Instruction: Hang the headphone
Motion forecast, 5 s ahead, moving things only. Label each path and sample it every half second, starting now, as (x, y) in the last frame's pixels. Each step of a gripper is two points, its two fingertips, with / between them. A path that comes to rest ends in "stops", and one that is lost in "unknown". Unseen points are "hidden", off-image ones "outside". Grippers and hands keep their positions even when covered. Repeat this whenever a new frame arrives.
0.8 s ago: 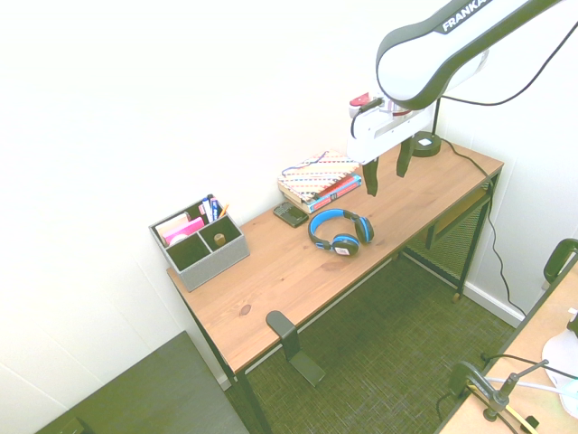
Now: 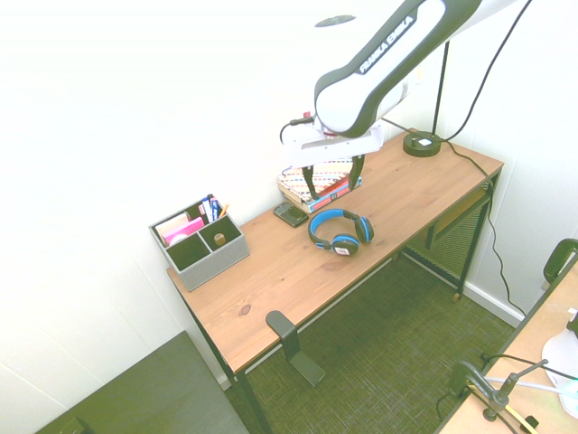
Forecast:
blue and black headphones: (341, 232) (341, 232) (341, 232) (340, 232) (339, 223) (337, 212) (339, 244) (354, 316) (346, 354) (328, 367) (319, 374)
robot gripper: (316, 199)/(351, 190) (298, 226)/(333, 218) (299, 232)/(323, 226) (301, 237)/(315, 233) (306, 228)/(312, 226) (299, 222)/(306, 219) (297, 265)/(304, 260) (316, 342)/(322, 337) (313, 379)/(319, 372) (299, 361)/(308, 350) (297, 306)/(311, 289)

